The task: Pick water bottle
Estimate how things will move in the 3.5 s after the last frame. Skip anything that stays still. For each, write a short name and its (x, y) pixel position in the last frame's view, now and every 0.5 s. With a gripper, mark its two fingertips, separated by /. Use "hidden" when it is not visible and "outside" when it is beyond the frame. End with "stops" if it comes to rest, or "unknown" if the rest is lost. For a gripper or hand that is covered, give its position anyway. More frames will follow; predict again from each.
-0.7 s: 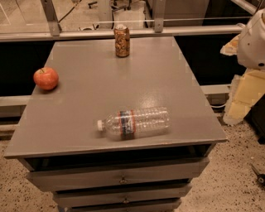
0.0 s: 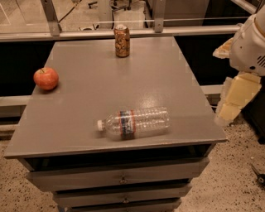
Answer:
clear plastic water bottle: (135, 122) (135, 122) (135, 122) (135, 122) (134, 123) (134, 124) (134, 113) (134, 103)
robot gripper: (221, 123)/(214, 55) (191, 134)/(187, 67) (161, 144)/(159, 80) (136, 155)/(136, 92) (128, 151)/(127, 104) (123, 141)/(123, 112) (123, 127)/(124, 101) (123, 116)/(124, 91)

